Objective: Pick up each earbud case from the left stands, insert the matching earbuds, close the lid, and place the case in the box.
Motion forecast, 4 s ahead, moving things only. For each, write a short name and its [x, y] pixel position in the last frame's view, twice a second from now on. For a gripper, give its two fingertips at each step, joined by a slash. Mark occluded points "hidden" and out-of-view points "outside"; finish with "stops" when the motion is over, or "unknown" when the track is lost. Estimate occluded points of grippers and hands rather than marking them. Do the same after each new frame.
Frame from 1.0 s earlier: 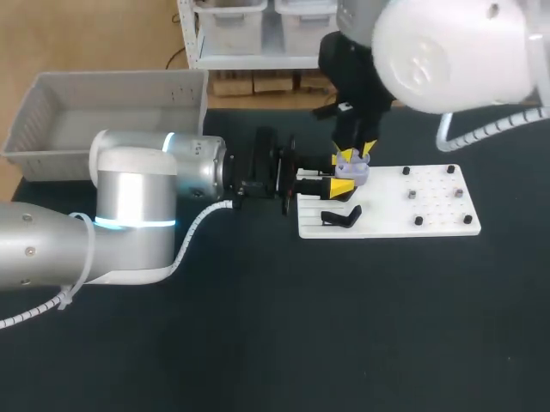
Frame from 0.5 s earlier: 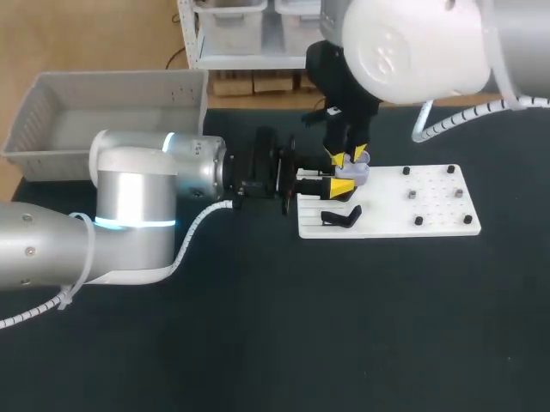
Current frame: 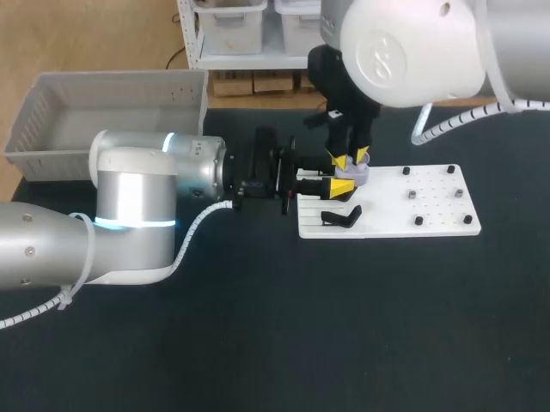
purple earbud case: [352, 169] [352, 169] [352, 169] [352, 169] [352, 171] [348, 171] [314, 155] [222, 112] [148, 81]
robot's left gripper: [353, 170]/[353, 182] [353, 170]/[353, 182] [353, 170]/[353, 182] [353, 170]/[353, 182] [354, 170]/[353, 182] [353, 170]/[353, 182] [317, 153]/[318, 165] [213, 97]/[218, 109] [122, 75]/[129, 85]
robot's right gripper: [343, 166]/[352, 162] [342, 170]/[351, 166] [333, 159]/[364, 149] [347, 128]/[403, 124] [352, 155]/[406, 149] [364, 138]/[422, 130] [402, 145]/[462, 139] [412, 151]/[470, 146] [412, 152]/[470, 147]

